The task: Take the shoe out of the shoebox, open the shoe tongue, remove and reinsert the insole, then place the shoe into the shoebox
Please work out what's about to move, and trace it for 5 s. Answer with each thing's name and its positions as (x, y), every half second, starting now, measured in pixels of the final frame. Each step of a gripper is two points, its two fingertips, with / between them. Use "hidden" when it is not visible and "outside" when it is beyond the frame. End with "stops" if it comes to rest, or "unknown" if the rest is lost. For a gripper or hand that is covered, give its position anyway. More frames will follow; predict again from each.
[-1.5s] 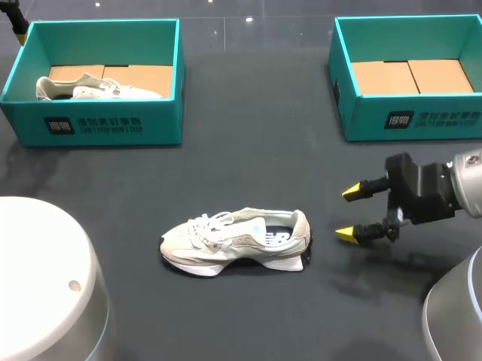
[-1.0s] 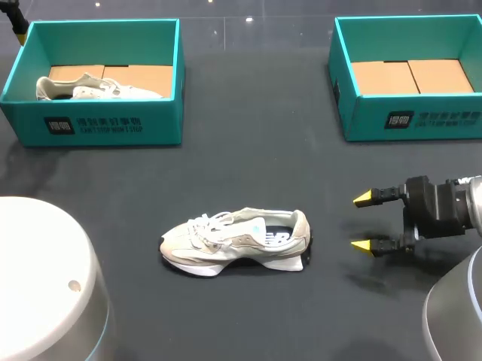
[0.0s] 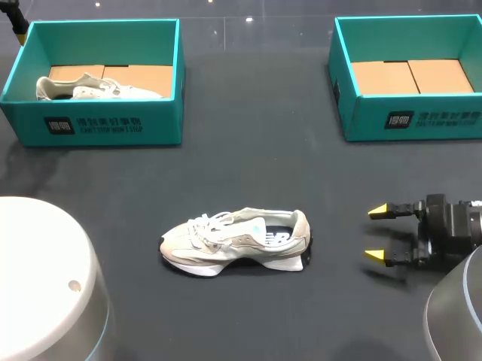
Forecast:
robot's right gripper: (366, 253)/(369, 218) (360, 254)/(362, 219) (348, 258)/(351, 223) (330, 258)/(334, 223) (314, 257)/(318, 223) (307, 259)/(310, 224) (300, 257)/(301, 222) (294, 257)/(294, 221) (287, 259)/(286, 223) (281, 261)/(279, 225) (277, 262)/(274, 226)

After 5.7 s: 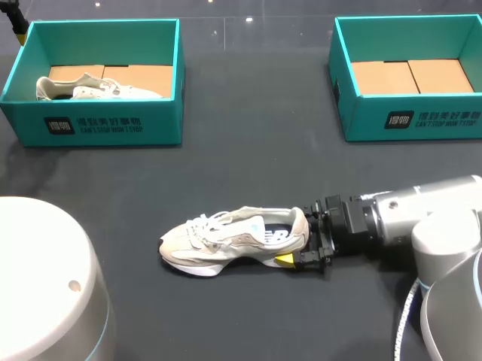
robot's left gripper: (20, 42)/outside (20, 42)/outside (32, 43)/outside (54, 67)/(9, 81) (62, 70)/(20, 86) (89, 100)/(65, 122) (87, 103)/(77, 123) (116, 135)/(132, 153) (113, 143)/(145, 159) (148, 174)/(194, 180) (157, 184)/(205, 187)

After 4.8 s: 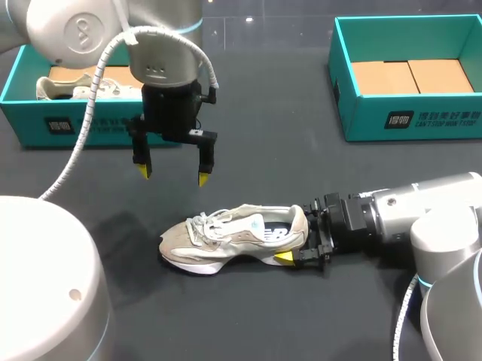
robot's left gripper: (153, 175)/(200, 181) (176, 188)/(223, 192) (209, 201)/(254, 207) (228, 208)/(270, 215) (232, 217)/(269, 225) (224, 220)/(257, 230) (224, 218)/(250, 226) (224, 215)/(242, 220) (225, 215)/(235, 218) (220, 211)/(221, 211) (182, 215)/(184, 215)

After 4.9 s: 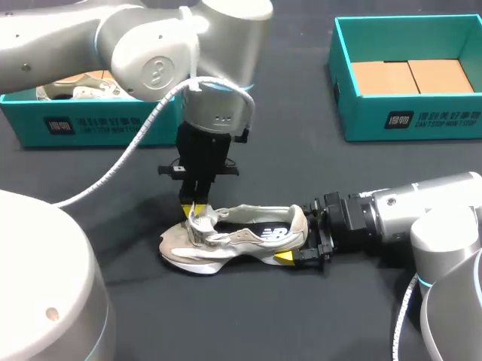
robot's left gripper: (189, 214)/(190, 214) (172, 227)/(174, 227) (159, 235)/(171, 234) (150, 224)/(173, 222) (156, 185)/(179, 187) (175, 154)/(194, 164) (195, 149)/(195, 150) (206, 152)/(206, 152) (246, 175)/(246, 175) (256, 179)/(256, 179) (270, 202)/(270, 202)

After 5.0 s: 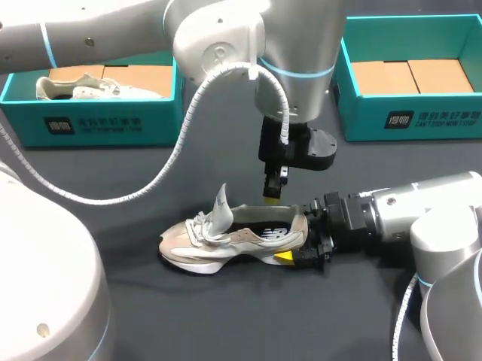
black and blue insole: (236, 238) (236, 238) (236, 238) (236, 238) (236, 238) (236, 238) (236, 237) (236, 236) (235, 233) (234, 228) (236, 224)
robot's left gripper: (270, 202)/(270, 202) (264, 211)/(264, 211) (265, 217)/(265, 217) (257, 232)/(257, 232) (251, 244)/(251, 244) (249, 246)/(249, 252) (250, 239)/(250, 249) (249, 236)/(249, 238) (244, 236)/(244, 237) (240, 232)/(240, 233) (242, 222)/(242, 223)

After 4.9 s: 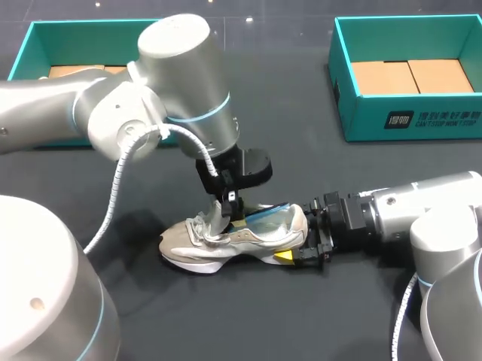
black and blue insole: (235, 225) (240, 221) (250, 216) (254, 217) (254, 218) (254, 218) (254, 218) (254, 218) (254, 218) (257, 213) (267, 202)
robot's left gripper: (241, 224)/(241, 225) (248, 217)/(248, 218) (258, 210)/(258, 211) (265, 198)/(269, 216) (261, 199)/(268, 224) (260, 204)/(268, 226) (263, 205)/(272, 226) (265, 209)/(274, 229) (267, 208)/(275, 224) (273, 214)/(274, 216) (283, 195)/(284, 197)

